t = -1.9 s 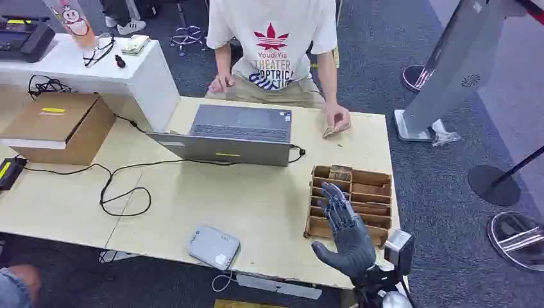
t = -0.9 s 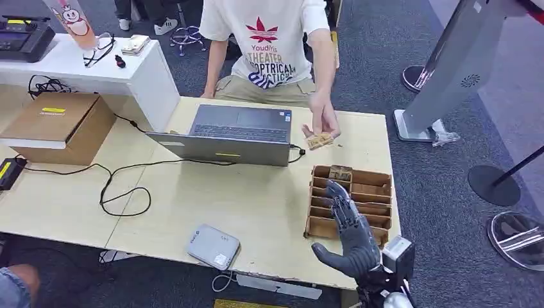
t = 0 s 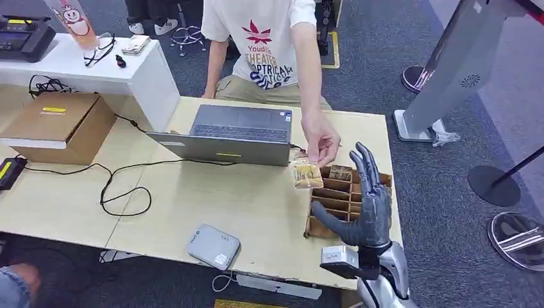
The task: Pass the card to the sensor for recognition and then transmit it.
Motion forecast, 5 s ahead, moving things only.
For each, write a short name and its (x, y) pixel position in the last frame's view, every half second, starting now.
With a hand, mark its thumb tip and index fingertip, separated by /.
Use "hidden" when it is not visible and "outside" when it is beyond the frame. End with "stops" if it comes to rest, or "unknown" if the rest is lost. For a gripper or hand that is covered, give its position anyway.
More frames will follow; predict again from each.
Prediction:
yellow printed card: (307, 174) (320, 169) (325, 168) (321, 170) (303, 182) (281, 214) (258, 258) (236, 268) (214, 267) (223, 258) (231, 249)
robot hand: (314, 205)/(353, 153) (327, 187)/(337, 157) (332, 174)/(333, 161) (330, 172)/(330, 163) (317, 178)/(316, 170) (295, 204)/(292, 196) (267, 242)/(263, 234) (243, 253)/(238, 243) (221, 254)/(218, 242) (229, 248)/(226, 237) (237, 242)/(235, 232)
human hand on the right: (313, 160)/(321, 163) (324, 159)/(330, 158) (322, 162)/(330, 161) (335, 128)/(345, 127) (333, 128)/(343, 130) (329, 136)/(346, 138) (326, 140)/(354, 142) (326, 138)/(340, 144) stops

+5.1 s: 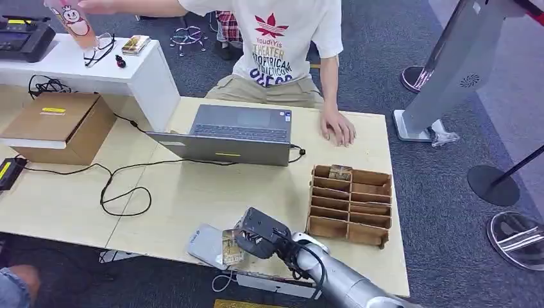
yellow printed card: (233, 247) (241, 244) (242, 247) (238, 252) (236, 256) (235, 259) (228, 246) (239, 191) (278, 147) (317, 103) (317, 96)
plastic drink cup: (73, 20) hidden hidden (213, 26) (243, 37) (265, 42) (264, 43) (266, 41) (259, 39) (251, 36) (164, 13)
robot hand: (239, 241)/(237, 231) (247, 238)/(245, 230) (247, 240)/(245, 232) (242, 245)/(242, 236) (240, 250)/(239, 240) (238, 254)/(237, 243) (233, 239)/(232, 231) (248, 185)/(247, 175) (288, 145)/(289, 134) (327, 105)/(332, 93) (323, 99)/(326, 87)
human hand on the left: (80, 4)/(75, 2) outside outside (207, 4)/(215, 23) (237, 19)/(245, 33) (258, 24)/(267, 37) (258, 24)/(267, 38) (259, 23)/(269, 36) (251, 24)/(260, 38) (243, 25)/(251, 40) (168, 6)/(157, 10)
human hand on the right: (326, 138)/(339, 144) (326, 138)/(339, 144) (326, 138)/(339, 144) (326, 138)/(339, 144) (326, 138)/(338, 144) (326, 138)/(337, 144) (326, 138)/(338, 144) (326, 138)/(339, 142) (323, 122)/(334, 127) (321, 107)/(329, 112) (312, 95)/(316, 106)

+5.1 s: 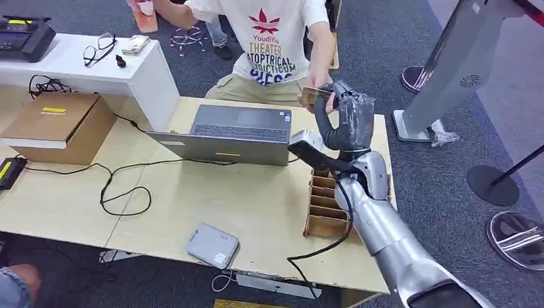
yellow printed card: (315, 97) (306, 109) (322, 123) (333, 134) stops
plastic drink cup: (143, 8) (86, 3) (66, 21) stops
black eyeglasses: (99, 49) (89, 57) stops
robot hand: (320, 100)/(323, 88) (310, 123)/(320, 92) (304, 138)/(343, 90) (343, 163)/(396, 113) (362, 195)/(410, 150) (378, 221)/(418, 181) (378, 227)/(402, 193) (367, 237)/(377, 211) (359, 243)/(368, 215) (364, 241)/(371, 215) (370, 240)/(375, 218)
human hand on the left: (150, 1)/(133, 3) outside (68, 4)/(62, 3) (243, 88)/(237, 94) (251, 96)/(243, 106) (257, 101)/(248, 115) (258, 100)/(251, 114) (258, 100)/(250, 114) (257, 100)/(250, 115) (256, 97)/(249, 110) outside
human hand on the right: (309, 93)/(313, 105) (304, 105)/(310, 113) (327, 117)/(332, 120) (332, 128)/(338, 130) stops

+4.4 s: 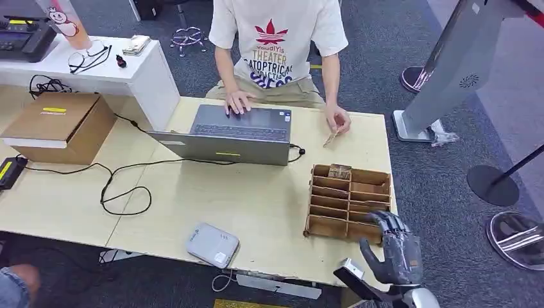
yellow printed card: (374, 226) (374, 226) (374, 226) (373, 226) (372, 227) (375, 227) (383, 212) (393, 183) (390, 148) (357, 122) (315, 113)
yellow picture card: (372, 206) (372, 206) (372, 206) (372, 206) (371, 208) (372, 207) (375, 200) (378, 192) (376, 191) (375, 191) hidden
robot hand: (363, 242)/(370, 214) (369, 240)/(374, 218) (375, 239)/(379, 221) (380, 238)/(383, 224) (383, 237)/(384, 228) (386, 236)/(388, 227) (396, 221)/(397, 213) (407, 196)/(409, 188) (406, 160)/(407, 152) (375, 134)/(375, 124) (332, 125)/(332, 114)
human hand on the right: (334, 130)/(339, 132) (334, 130)/(339, 132) (333, 130)/(339, 131) (333, 130)/(339, 131) (333, 130)/(339, 131) (333, 130)/(339, 131) (333, 130)/(339, 131) (332, 128)/(339, 130) (329, 130)/(340, 133) (322, 127)/(337, 131) (315, 109)/(324, 112)

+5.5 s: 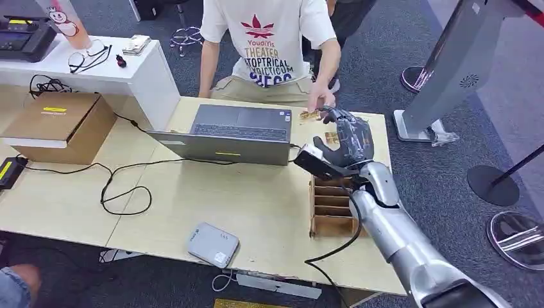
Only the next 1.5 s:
yellow printed card: (311, 116) (328, 136) (326, 140) (325, 140)
robot hand: (316, 140)/(320, 109) (309, 151)/(325, 97) (316, 178)/(356, 128) (308, 228)/(343, 174)
human hand on the left: outside outside (251, 88)/(246, 94) (259, 100)/(251, 113)
human hand on the right: (311, 111)/(320, 112) (328, 136)/(334, 136) (323, 135)/(330, 139) (321, 135)/(329, 138)

